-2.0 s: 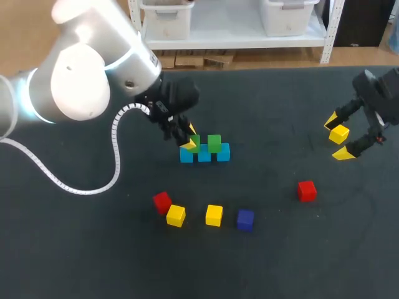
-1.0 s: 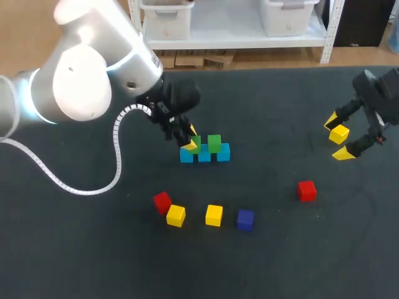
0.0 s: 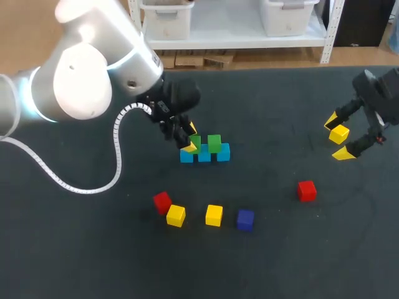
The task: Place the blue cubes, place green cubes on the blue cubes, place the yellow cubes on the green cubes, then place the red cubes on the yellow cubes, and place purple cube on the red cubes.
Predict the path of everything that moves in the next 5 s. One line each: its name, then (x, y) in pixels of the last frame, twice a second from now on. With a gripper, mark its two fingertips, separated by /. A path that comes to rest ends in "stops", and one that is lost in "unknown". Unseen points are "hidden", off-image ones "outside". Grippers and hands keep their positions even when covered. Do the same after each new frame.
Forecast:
robot's left gripper: (193, 134)/(193, 148) (195, 122)/(193, 148) (181, 110)/(178, 140) (155, 116)/(151, 148) (142, 118)/(138, 151) (136, 119)/(132, 153) (147, 126)/(141, 162) (171, 144)/(165, 181) (193, 180)/(188, 220) (203, 199)/(192, 238) (211, 196)/(199, 232)

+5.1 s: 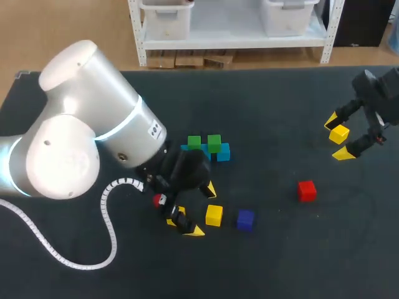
yellow cube: (214, 216) (214, 216) (214, 216) (212, 207) (209, 185) (205, 163) (199, 140) (206, 133) stops
robot's left gripper: (212, 197)/(200, 232) (215, 196)/(204, 230) (218, 196)/(207, 229) (217, 201)/(211, 223) (217, 199)/(214, 211) (207, 159)/(205, 171) (198, 133)/(197, 144) (205, 126)/(205, 136) stops

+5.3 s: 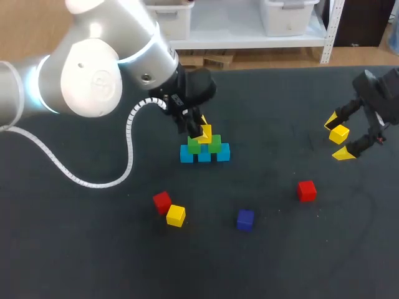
robot's left gripper: (203, 127)/(204, 137) (203, 128)/(203, 137) (202, 128)/(203, 137) (203, 128)/(203, 138) (203, 128)/(203, 138) (203, 128)/(203, 139) (203, 116)/(203, 144) (188, 101)/(187, 132) (160, 104)/(159, 136) (140, 107)/(134, 140) (140, 105)/(134, 137)

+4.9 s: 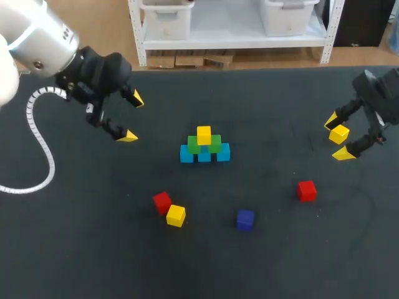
yellow cube: (339, 134) (339, 134) (339, 134) (339, 134) (339, 134) (339, 135) (339, 136) (336, 123) (315, 119) (284, 123) (260, 123)
robot's right gripper: (335, 156)/(328, 128) (358, 150)/(337, 121) (364, 138)/(336, 113) (358, 135)/(329, 115) (355, 138)/(327, 119) (348, 137)/(334, 127) (344, 137)/(334, 130) (340, 123)/(332, 116) (320, 117)/(314, 109) (284, 127)/(280, 117) (258, 126)/(258, 114)

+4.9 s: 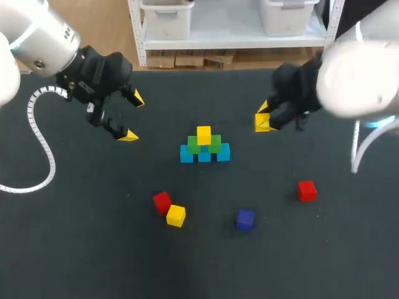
yellow cube: (262, 123) (249, 123) (246, 122) (240, 124) (235, 125) (230, 125) (226, 126) (223, 130) (221, 131) (219, 133) (219, 134)
robot's right gripper: (262, 126)/(261, 115) (248, 127)/(249, 115) (247, 126)/(247, 115) (242, 127)/(241, 116) (236, 126)/(235, 115) (231, 127)/(230, 117) (227, 129)/(226, 119) (224, 132)/(223, 122) (221, 134)/(221, 124) (220, 135)/(219, 125) (218, 136)/(218, 126)

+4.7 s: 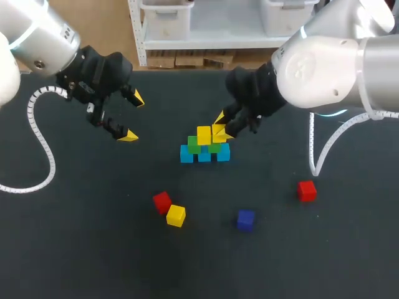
robot's right gripper: (219, 136)/(219, 126) (218, 137)/(217, 127) (218, 137)/(217, 127) (218, 137)/(218, 127) (218, 137)/(217, 128) (218, 145)/(217, 121) (237, 133)/(236, 105) (275, 130)/(275, 102) (319, 137)/(319, 107) (347, 140)/(341, 109) (358, 138)/(346, 107)

